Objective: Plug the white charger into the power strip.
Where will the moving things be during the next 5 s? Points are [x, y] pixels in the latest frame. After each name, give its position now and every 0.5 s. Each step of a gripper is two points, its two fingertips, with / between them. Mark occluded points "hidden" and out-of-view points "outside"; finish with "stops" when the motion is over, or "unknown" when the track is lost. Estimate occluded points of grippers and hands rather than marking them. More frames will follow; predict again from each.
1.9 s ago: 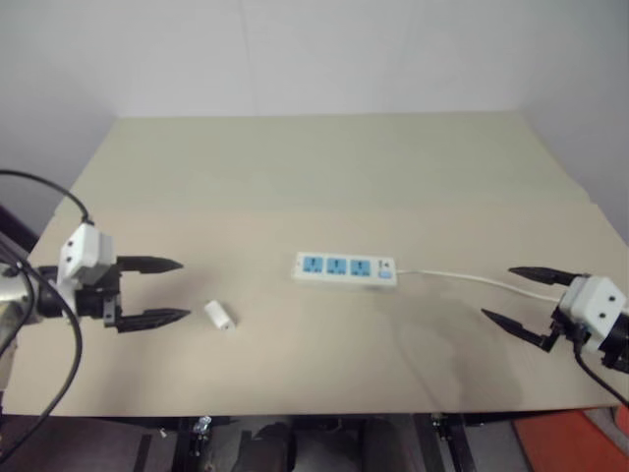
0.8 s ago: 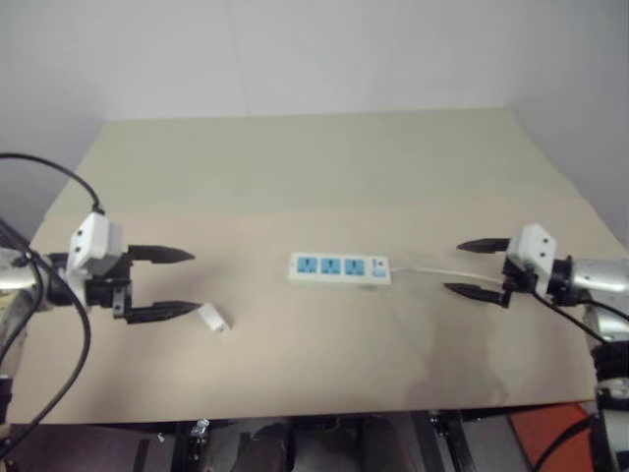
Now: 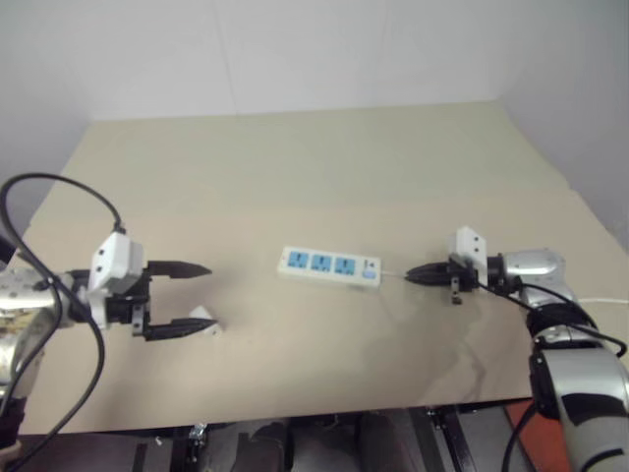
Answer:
white power strip with blue sockets: [329, 266] [329, 280] [331, 281] [331, 280] [330, 282] [331, 282] [337, 311] [320, 325] stops
left gripper: [212, 271]/[218, 321] [216, 269]/[222, 318] [220, 265]/[223, 314] [218, 271]/[222, 319] [218, 274]/[224, 321] [219, 274]/[225, 322] [221, 246]/[227, 296] [237, 252]/[214, 303] [223, 307]/[173, 347] [212, 337]/[157, 366] [234, 325]/[181, 354]
right gripper: [406, 273]/[404, 278] [402, 292]/[397, 307] [398, 276]/[381, 306] [381, 273]/[361, 305] [371, 278]/[350, 311] [370, 279]/[349, 311] [373, 297]/[364, 336] [353, 303]/[352, 345] [348, 304]/[348, 345] [352, 304]/[349, 346] [353, 305]/[351, 347]

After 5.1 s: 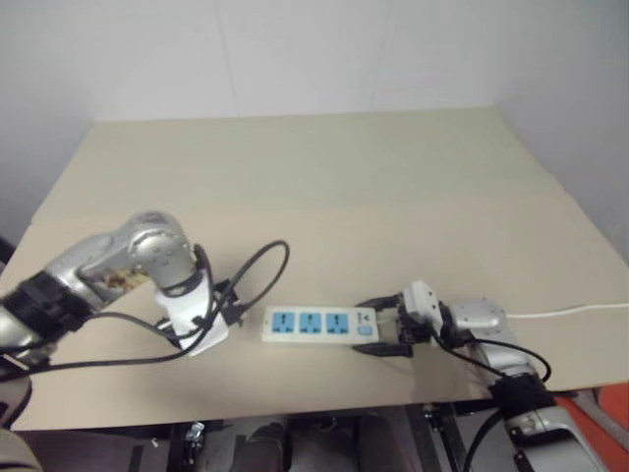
white charger: hidden hidden hidden hidden hidden hidden [268, 288] [329, 289] [339, 305] [334, 312] [338, 313]
left gripper: [239, 323]/[186, 351] [239, 313]/[191, 340] [234, 314]/[192, 338] [230, 315]/[197, 334] [226, 316]/[201, 331] [242, 307]/[225, 321] [288, 283]/[279, 301] [344, 271]/[345, 288] [355, 286]/[355, 303] [349, 293]/[350, 308] [352, 294]/[353, 309]

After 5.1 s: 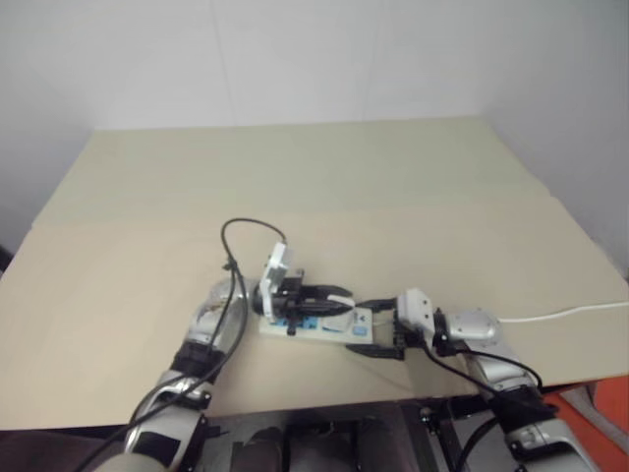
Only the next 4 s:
white charger: [339, 313] [336, 315] [334, 320] [332, 324] [332, 326] [334, 327] [340, 323] stops
left gripper: [353, 294]/[354, 309] [351, 297]/[351, 312] [348, 304]/[347, 320] [347, 311]/[345, 328] [341, 310]/[338, 336] [310, 297]/[308, 342] [242, 279]/[246, 324] [195, 292]/[202, 340] [210, 282]/[217, 330]
right gripper: [350, 305]/[344, 346] [350, 306]/[344, 347] [349, 307]/[343, 348] [350, 310]/[343, 350] [350, 312]/[343, 352] [358, 312]/[351, 352] [399, 306]/[394, 351] [464, 304]/[460, 355] [477, 309]/[470, 359]

